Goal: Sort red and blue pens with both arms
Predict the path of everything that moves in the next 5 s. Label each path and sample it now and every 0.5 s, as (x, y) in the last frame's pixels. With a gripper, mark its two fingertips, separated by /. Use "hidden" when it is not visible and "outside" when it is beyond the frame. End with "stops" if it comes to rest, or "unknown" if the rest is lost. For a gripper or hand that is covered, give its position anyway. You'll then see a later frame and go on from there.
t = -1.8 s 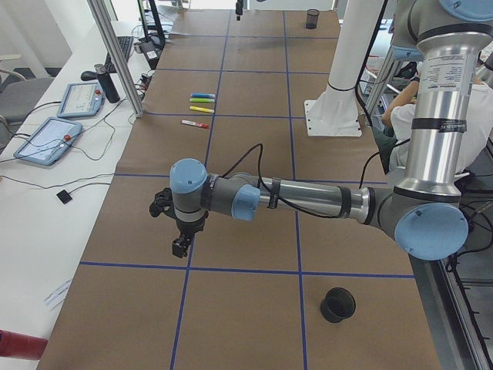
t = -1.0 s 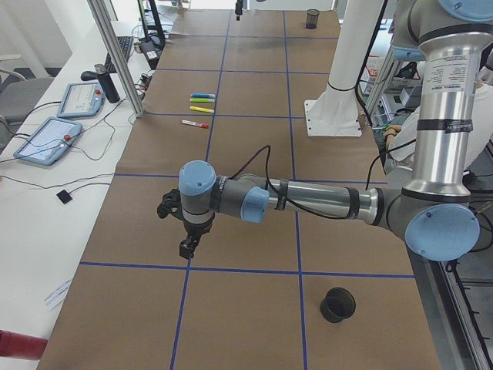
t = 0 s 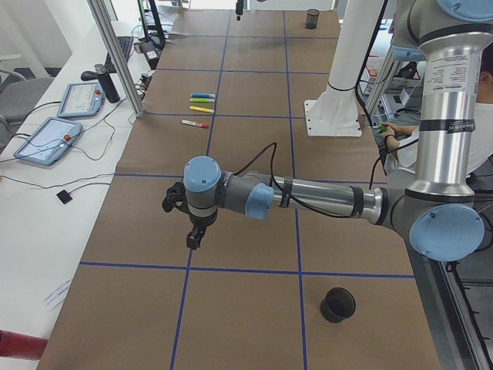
robot's left gripper: (197, 243)/(210, 220) (196, 212)/(209, 191) (202, 174)/(211, 156) (207, 143)/(215, 128) (205, 128)/(212, 115) (199, 127)/(206, 115) (197, 126)/(203, 117) (198, 127)/(203, 119) stops
robot's right gripper: (238, 23)/(240, 18) (238, 25)/(240, 20) (239, 31)/(240, 26) stops

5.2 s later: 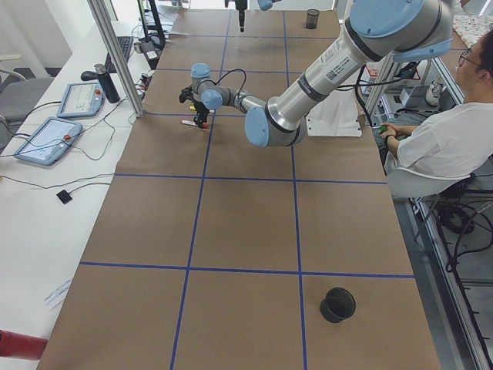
white marker with red cap: (195, 124) (195, 122) (194, 120) (197, 120) (195, 136) (184, 168) (174, 200) (176, 245) (196, 280) (229, 296) (266, 306)
robot's left gripper: (201, 129)/(204, 123) (201, 129)/(204, 125) (202, 126)/(203, 124) (205, 122)/(206, 119) (210, 137)/(211, 134) (198, 160)/(198, 157) (184, 203)/(185, 199) (183, 250)/(185, 246) (213, 290)/(214, 285) (250, 303)/(249, 298) (284, 312)/(283, 306)

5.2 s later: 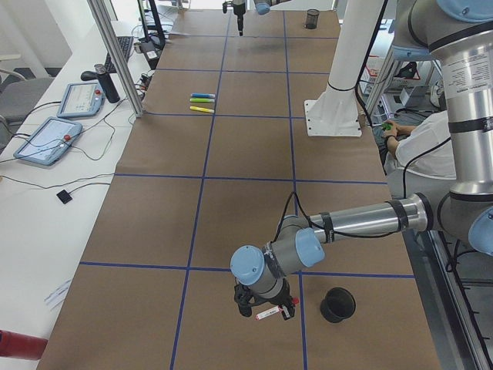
white marker with red cap: (277, 309) (302, 295) (325, 282) (334, 286) (343, 289) (348, 291) hidden (336, 301) stops
robot's left gripper: (291, 307)/(289, 301) (312, 285)/(309, 280) (338, 273)/(333, 268) (352, 274)/(348, 270) (361, 280)/(356, 277) (359, 282)/(354, 279) (356, 286)/(342, 275) (338, 295)/(314, 273) (296, 306)/(282, 278) (251, 306)/(250, 275) (228, 296)/(230, 265)
robot's right gripper: (240, 38)/(240, 31) (238, 40)/(239, 33) (236, 41)/(236, 35) (234, 42)/(235, 35) (234, 43)/(234, 36) (234, 44)/(234, 37) (234, 44)/(234, 37) (233, 44)/(233, 37) (233, 44)/(233, 37) (230, 46)/(230, 40) (223, 63)/(223, 55)

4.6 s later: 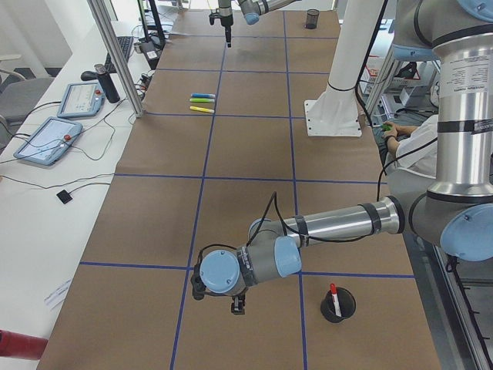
blue marker: (203, 96) (203, 96) (203, 96) (203, 96) (203, 96) (202, 94) (201, 90) (200, 86) (207, 67) (214, 48) (223, 31)
robot's left gripper: (244, 303)/(244, 272) (226, 295)/(228, 264) (222, 293)/(226, 263) stops
robot's right gripper: (229, 49)/(229, 42) (221, 67)/(222, 59) (215, 81)/(217, 73) (215, 89)/(218, 81) (211, 96)/(214, 88) (210, 100)/(213, 93) (211, 98)/(212, 97) (209, 91)/(209, 89) (211, 68)/(212, 67) (219, 46)/(219, 45) (233, 31)/(233, 29)

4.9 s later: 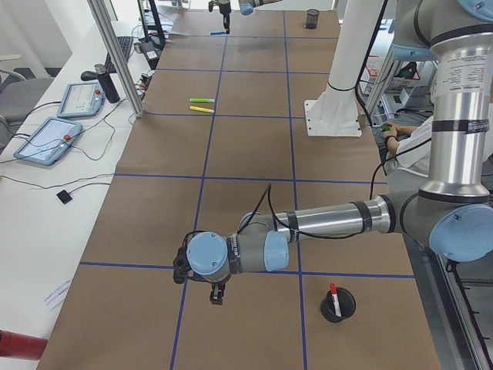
blue marker: (220, 33) (233, 23) (248, 14) (276, 11) (293, 4) (301, 3) (310, 2) (312, 4) (313, 5) (312, 11) (312, 17)
robot's left gripper: (220, 293)/(224, 263) (218, 288)/(222, 258) (198, 262)/(205, 235) (183, 241)/(192, 216) (176, 231)/(185, 206) (172, 223)/(181, 198) (170, 217)/(180, 192) (171, 212)/(182, 188) stops
robot's right gripper: (229, 34)/(230, 33) (244, 20)/(244, 19) (263, 12)/(263, 11) (281, 8)/(281, 6) outside outside outside outside (316, 0)/outside (315, 2)/outside (300, 6)/(300, 2)

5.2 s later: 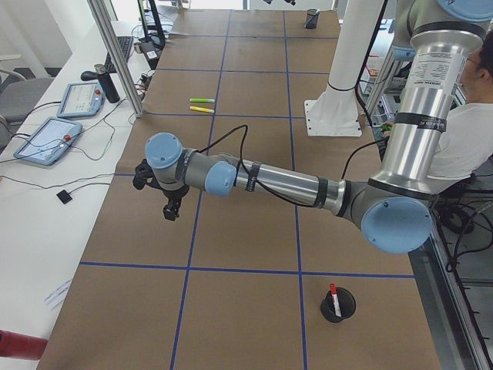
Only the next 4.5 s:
robot's left gripper: (176, 216)/(186, 191) (187, 226)/(196, 201) (191, 230)/(199, 205) (188, 234)/(196, 209) (185, 248)/(195, 224) (187, 251)/(196, 227) (188, 251)/(197, 227) (191, 252)/(200, 227) (194, 251)/(203, 226) (193, 247)/(202, 223)
robot's right gripper: (293, 8)/(293, 5) (274, 15)/(272, 13) (258, 18)/(254, 14) (248, 18)/(245, 13) (245, 17)/(242, 11) (247, 14)/(244, 8) stops

